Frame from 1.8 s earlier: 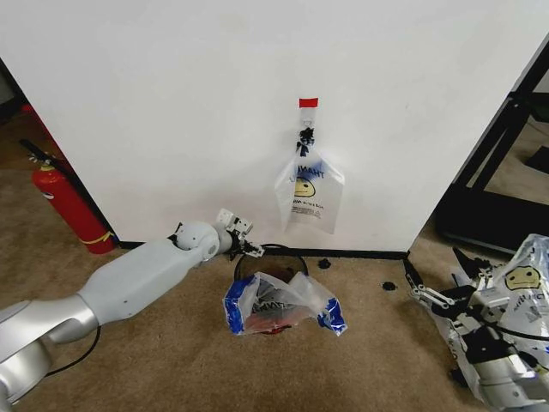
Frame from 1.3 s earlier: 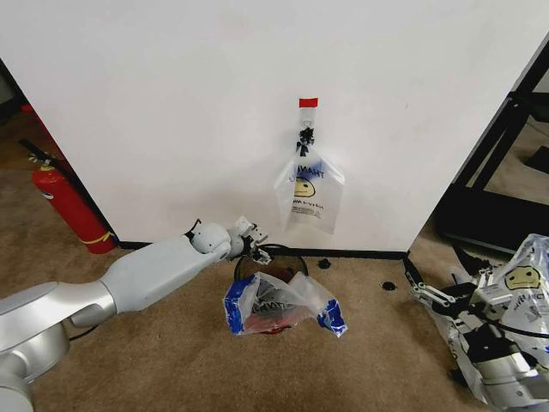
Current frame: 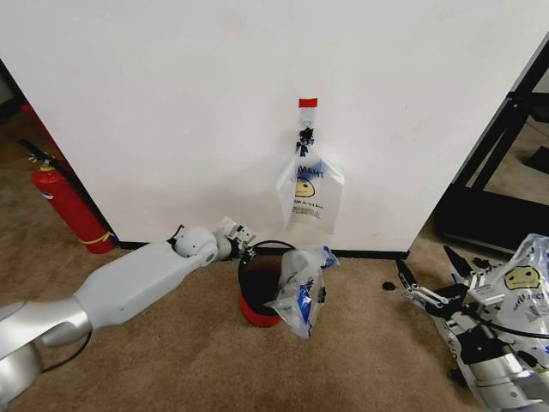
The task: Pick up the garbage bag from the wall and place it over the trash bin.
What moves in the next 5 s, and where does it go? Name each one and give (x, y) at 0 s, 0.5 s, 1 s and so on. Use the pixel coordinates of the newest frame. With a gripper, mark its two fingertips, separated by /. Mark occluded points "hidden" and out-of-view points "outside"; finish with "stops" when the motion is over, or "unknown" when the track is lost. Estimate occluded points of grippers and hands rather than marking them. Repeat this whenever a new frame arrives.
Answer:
translucent plastic bag with blue handles: (302, 288) (302, 288) (293, 264) (297, 273) (300, 282) stops
red trash bin with black rim: (270, 282) (267, 291) (262, 282) (265, 289) (269, 297) stops
robot's left gripper: (255, 252)/(256, 252) (249, 256)/(250, 256) (239, 256)/(240, 256) (254, 268)/(255, 268) (248, 274)/(249, 274) (243, 272)/(251, 271) (231, 243)/(255, 246) (295, 247)/(325, 262) (298, 247)/(325, 261) (298, 256)/(319, 267) (304, 254)/(319, 262)
robot's right gripper: (443, 248)/(401, 258) (442, 249)/(400, 257) (438, 251)/(397, 260) (434, 258)/(393, 266) (437, 258)/(397, 265) (437, 258)/(396, 264) (449, 263)/(406, 266) (477, 270)/(430, 267) (474, 263)/(426, 262) stops

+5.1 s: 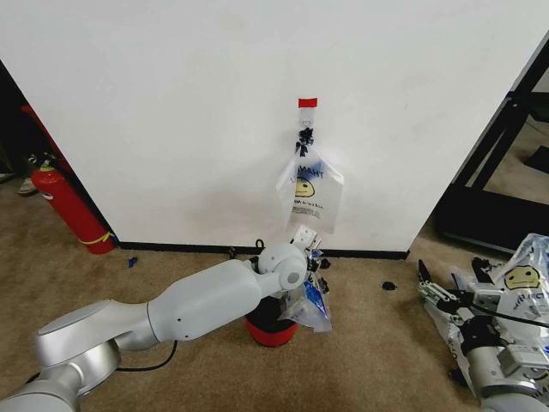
robot's left gripper: (304, 255)/(315, 261) (306, 260)/(306, 260) (308, 265)/(308, 265) (312, 265)/(312, 265) (311, 265)/(311, 265) (312, 265)/(312, 265) (309, 265)/(309, 265) (301, 259)/(301, 259) (298, 265)/(298, 265) stops
robot's right gripper: (471, 263)/(425, 261) (467, 265)/(421, 263) (418, 259)/(381, 262) (375, 263)/(345, 272) (344, 270)/(317, 280) (336, 273)/(310, 284) (332, 277)/(306, 287) (339, 276)/(312, 284) (336, 272)/(309, 281) (325, 257)/(299, 269) (320, 269)/(295, 279)

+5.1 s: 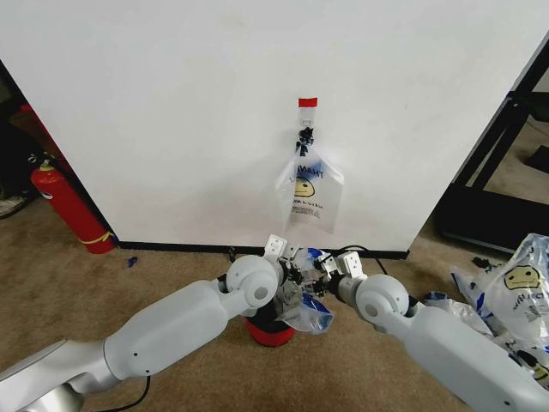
red trash bin with black rim: (270, 300) (271, 300) (272, 300) (273, 301) (275, 301) (278, 302) (289, 302) (297, 303) (300, 301) stops
robot's left gripper: (295, 266)/(295, 266) (295, 266)/(295, 266) (295, 268)/(295, 268) (295, 268)/(295, 268) (292, 268)/(292, 269) (289, 268)/(289, 268) (264, 263)/(264, 263) (266, 265)/(270, 267) (270, 245)/(289, 261) (304, 236)/(317, 271) (307, 236)/(316, 268)
robot's right gripper: (323, 271)/(298, 281) (336, 275)/(309, 283) (331, 275)/(306, 280) (321, 275)/(302, 280) (310, 279)/(303, 280) (308, 283)/(308, 283) (325, 281)/(325, 281) (335, 285)/(335, 285) (339, 286)/(339, 286) stops

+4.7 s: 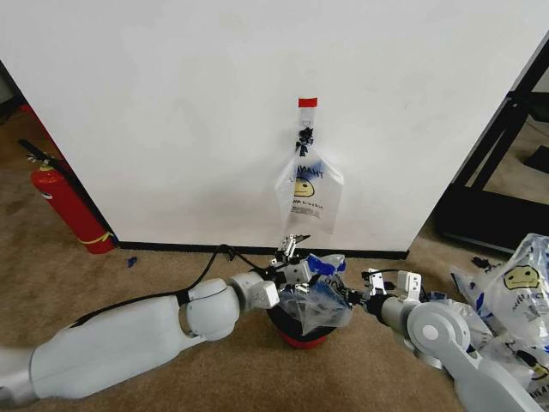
robot's left gripper: (307, 239)/(318, 273) (303, 239)/(311, 272) (314, 243)/(320, 268) (321, 254)/(322, 260) (325, 253)/(325, 253) (316, 239)/(316, 239) (280, 236)/(280, 237) (261, 246)/(261, 246) (259, 254)/(265, 261) (233, 236)/(255, 253) (264, 267)/(295, 275)

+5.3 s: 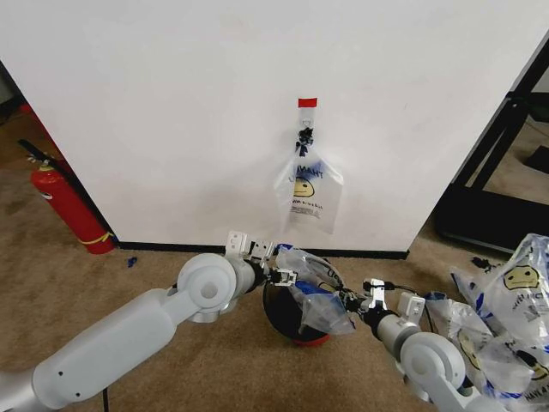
translucent plastic bag with blue handles: (313, 290) (310, 287) (308, 283) (300, 277) (294, 275) (295, 275) (296, 277) stops
red trash bin with black rim: (304, 300) (299, 298) (299, 294) (299, 290) (300, 286) (303, 282) (304, 285) (305, 287) (304, 288) stops
robot's left gripper: (268, 267)/(295, 273) (274, 269)/(290, 272) (278, 274)/(278, 274) (259, 266)/(260, 266) (241, 268)/(241, 268) (239, 289)/(240, 289) (240, 287)/(243, 288) (221, 267)/(241, 271) (270, 260)/(299, 274) (270, 262)/(289, 273) (276, 272)/(291, 286)
robot's right gripper: (339, 286)/(339, 286) (336, 285)/(336, 285) (337, 283)/(337, 283) (338, 281)/(338, 281) (339, 278)/(339, 278) (341, 275)/(341, 275) (341, 278)/(341, 278) stops

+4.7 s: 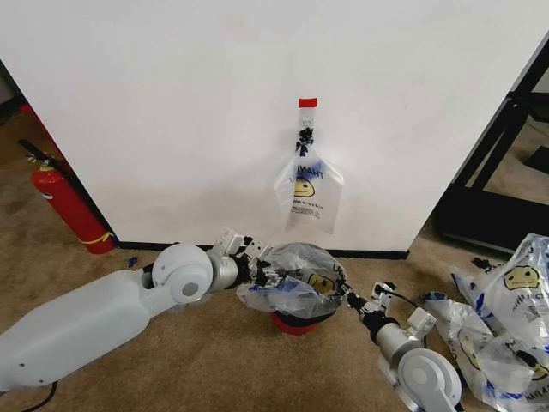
translucent plastic bag with blue handles: (293, 280) (294, 280) (294, 281) (296, 280) (296, 279) (295, 282) (293, 287) (290, 287) (291, 288) (293, 290) (289, 292)
red trash bin with black rim: (301, 288) (301, 288) (300, 288) (300, 287) (299, 285) (297, 285) (294, 286) (290, 287) stops
robot's left gripper: (270, 266)/(284, 276) (274, 273)/(291, 288) (277, 281)/(287, 292) (278, 291)/(278, 291) (269, 313)/(270, 313) (281, 337)/(281, 338) (285, 343)/(285, 343) (289, 339)/(289, 339) (279, 344)/(283, 349) (268, 316)/(287, 336) (289, 275)/(309, 284)
robot's right gripper: (341, 281)/(341, 280) (341, 281)/(341, 281) (339, 280)/(339, 280) (339, 279)/(339, 279) (340, 278)/(340, 278) (335, 277)/(335, 277) (334, 278)/(334, 278) (328, 282)/(328, 281) (329, 282)/(329, 282) (336, 282)/(336, 282) (326, 281)/(326, 281)

